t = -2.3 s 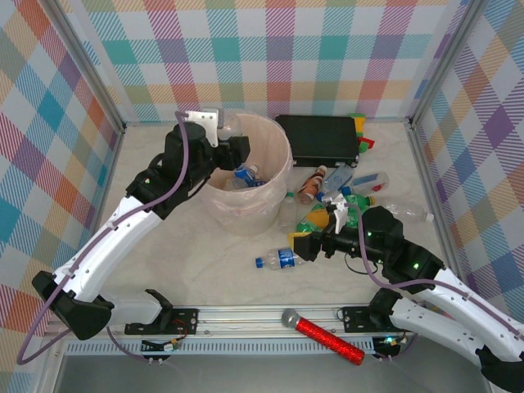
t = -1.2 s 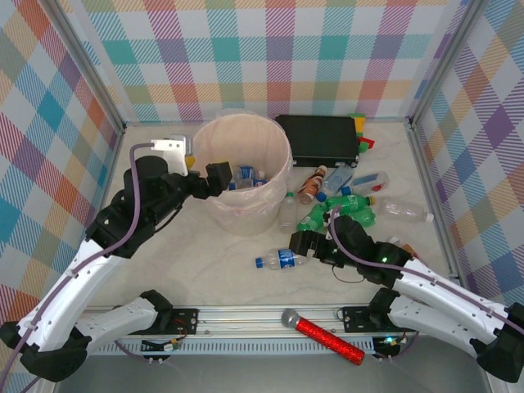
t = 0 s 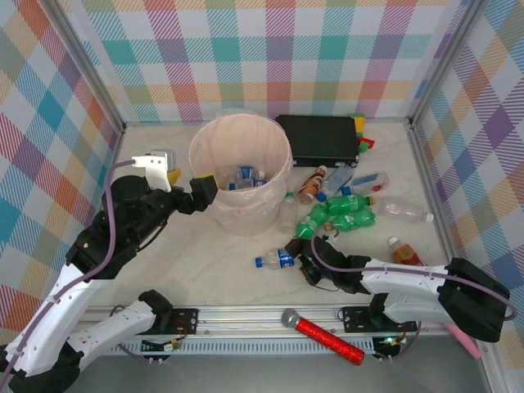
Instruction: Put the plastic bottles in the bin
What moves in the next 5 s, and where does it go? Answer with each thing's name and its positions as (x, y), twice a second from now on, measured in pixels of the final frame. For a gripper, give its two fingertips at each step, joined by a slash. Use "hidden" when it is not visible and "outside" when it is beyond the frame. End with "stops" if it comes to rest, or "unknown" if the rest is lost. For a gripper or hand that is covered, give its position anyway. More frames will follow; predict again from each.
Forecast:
water bottle with blue label: (280, 259) (286, 260) (300, 254) (322, 205) (304, 154) (265, 148) (251, 176) stops
robot's left gripper: (180, 171)/(212, 174) (180, 173)/(212, 177) (180, 172)/(212, 176) (182, 172)/(214, 176) (183, 173)/(215, 177) (180, 179)/(212, 183) (186, 182)/(217, 186) (206, 185)/(236, 191) (219, 186)/(248, 194) stops
robot's right gripper: (288, 249)/(300, 267) (288, 248)/(296, 261) (303, 242)/(313, 254) (323, 201)/(338, 208) (297, 144)/(319, 142) (258, 127)/(281, 121) (259, 136)/(293, 126) (289, 165)/(323, 157) (327, 200)/(358, 203) (354, 206)/(382, 221) (375, 219)/(398, 242)

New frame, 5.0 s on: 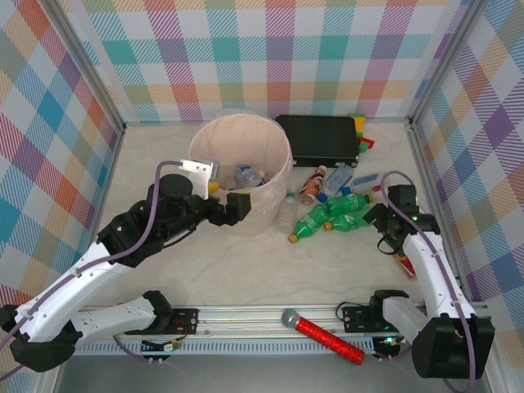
amber tea bottle with red label: (408, 259) (408, 259) (408, 259) (401, 254) (389, 246) (386, 244) (387, 244) (387, 235) (383, 206) (334, 151) (265, 127)
robot's left gripper: (219, 186)/(249, 195) (216, 187)/(246, 195) (212, 187)/(242, 196) (206, 191)/(235, 201) (206, 192)/(236, 202) (203, 194)/(232, 205) (202, 194)/(231, 205) (200, 194)/(229, 205) (193, 191)/(225, 199) (163, 188)/(197, 188) (174, 192)/(208, 194)
robot's right gripper: (374, 219)/(397, 242) (410, 227)/(426, 256) (419, 234)/(430, 264) (409, 237)/(419, 267) (375, 229)/(391, 257) (383, 228)/(401, 254) (379, 235)/(393, 256) (383, 229)/(394, 244) (380, 203)/(392, 216) (326, 151)/(342, 155) (256, 130)/(276, 125)

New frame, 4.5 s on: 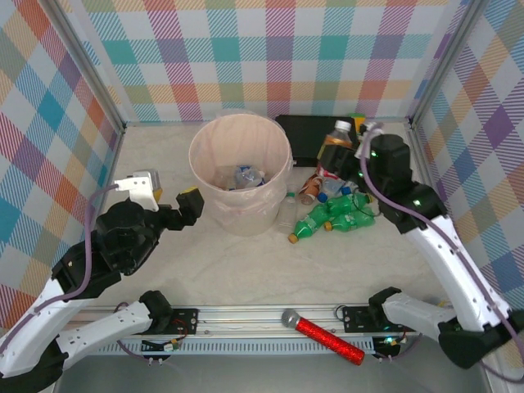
amber tea bottle with red label: (334, 151) (265, 127) (243, 183) (232, 183) stops
green bottle with yellow cap: (352, 220) (352, 220) (352, 220) (352, 220) (352, 220) (352, 220) (352, 220) (352, 220) (356, 225) (363, 221) (373, 198)
robot's left gripper: (163, 188)/(197, 188) (174, 192)/(208, 194) (173, 193)/(207, 196) (190, 194)/(222, 201) (208, 192)/(237, 201) (214, 190)/(244, 200) (216, 191)/(245, 201) (216, 192)/(246, 202) (216, 193)/(245, 203) (216, 193)/(245, 203) (189, 186)/(222, 191)
robot's right gripper: (324, 150)/(341, 155) (255, 130)/(275, 125) (237, 140)/(269, 127) (263, 149)/(296, 138) (318, 168)/(349, 173) (325, 201)/(350, 212) (350, 211)/(368, 228) (351, 211)/(367, 232) (351, 217)/(363, 233) (359, 214)/(369, 226) (372, 194)/(382, 204)

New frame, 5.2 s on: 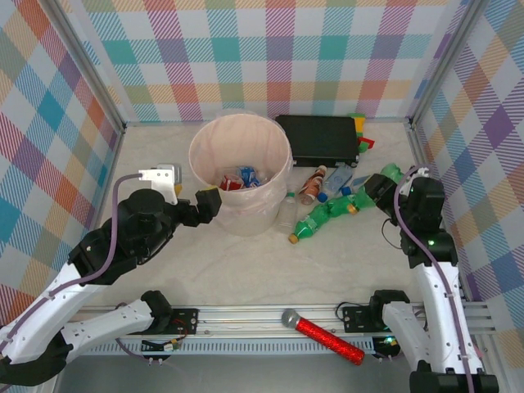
green bottle with yellow cap: (377, 188) (326, 152) (259, 139) (218, 140) (213, 163) (216, 176) stops
robot's left gripper: (182, 186)/(215, 188) (175, 186)/(208, 187) (159, 191)/(193, 191) (153, 195)/(187, 194) (150, 198)/(185, 197) (163, 197)/(197, 199) (197, 194)/(228, 201) (220, 193)/(249, 204) stops
robot's right gripper: (371, 179)/(382, 188) (317, 143)/(332, 145) (243, 140)/(260, 131) (205, 141)/(221, 129) (196, 142)/(224, 122) (229, 146)/(261, 127) (291, 151)/(325, 147) (324, 177)/(354, 183) (323, 204)/(343, 215) (316, 214)/(331, 228) (310, 214)/(321, 227)

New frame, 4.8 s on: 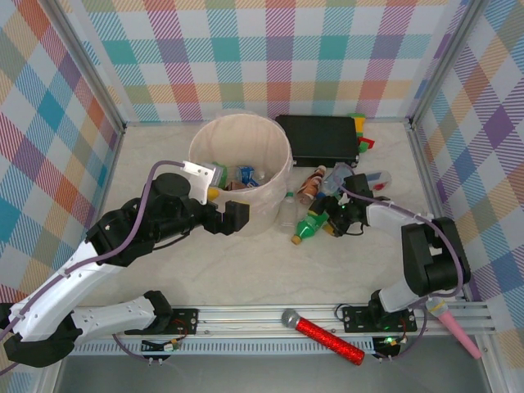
green bottle with yellow cap: (312, 223) (318, 223) (338, 203) (338, 170) (297, 140) (241, 119) (241, 144) (241, 164) stops
green bottle with yellow cap: (346, 201) (344, 196) (355, 206) (361, 212) stops
clear bottle with red and blue label: (369, 183) (369, 166) (370, 165) (370, 165) hidden (370, 165) (370, 165) (370, 165) hidden (370, 165) (370, 165)
robot's left gripper: (219, 194)/(248, 206) (220, 194)/(249, 206) (218, 192)/(248, 204) (193, 186)/(225, 193) (159, 183)/(194, 184) (148, 191)/(183, 191) (148, 193)/(182, 194) (172, 194)/(205, 198) (206, 192)/(237, 201) (217, 195)/(247, 206) (220, 196)/(249, 209)
robot's right gripper: (312, 212)/(324, 227) (315, 213)/(325, 224) (336, 195)/(348, 204) (343, 163)/(357, 168) (286, 129)/(303, 124) (232, 117)/(249, 110) (225, 120)/(256, 106) (250, 127)/(283, 116) (319, 145)/(352, 148) (344, 176)/(373, 186) (356, 192)/(382, 207)

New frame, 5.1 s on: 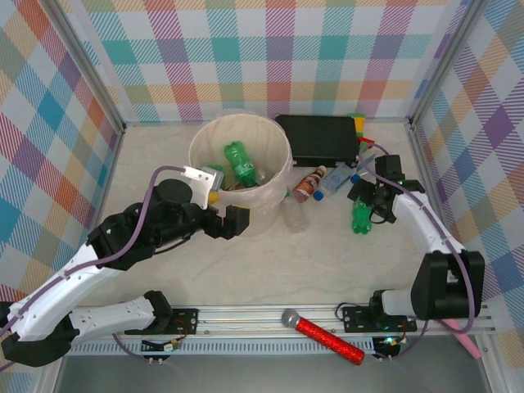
green bottle with yellow cap: (362, 211) (362, 211) (361, 211) (357, 210) (351, 198) (332, 174) (278, 143) (260, 148) (261, 160) stops
robot's left gripper: (219, 197)/(248, 210) (209, 204)/(237, 219) (202, 206)/(229, 222) (200, 206)/(227, 221) (199, 204)/(227, 219) (183, 197)/(214, 208) (181, 196)/(213, 205) (178, 195)/(209, 201) (190, 195)/(222, 202) (207, 197)/(237, 205) (207, 195)/(237, 203)
robot's right gripper: (357, 196)/(383, 211) (358, 195)/(378, 207) (356, 192)/(374, 201) (358, 194)/(367, 198) (364, 180)/(371, 184) (337, 140)/(346, 142) (272, 106)/(284, 103) (230, 113)/(259, 102) (255, 122)/(289, 111) (311, 151)/(342, 150) (303, 201)/(326, 203)

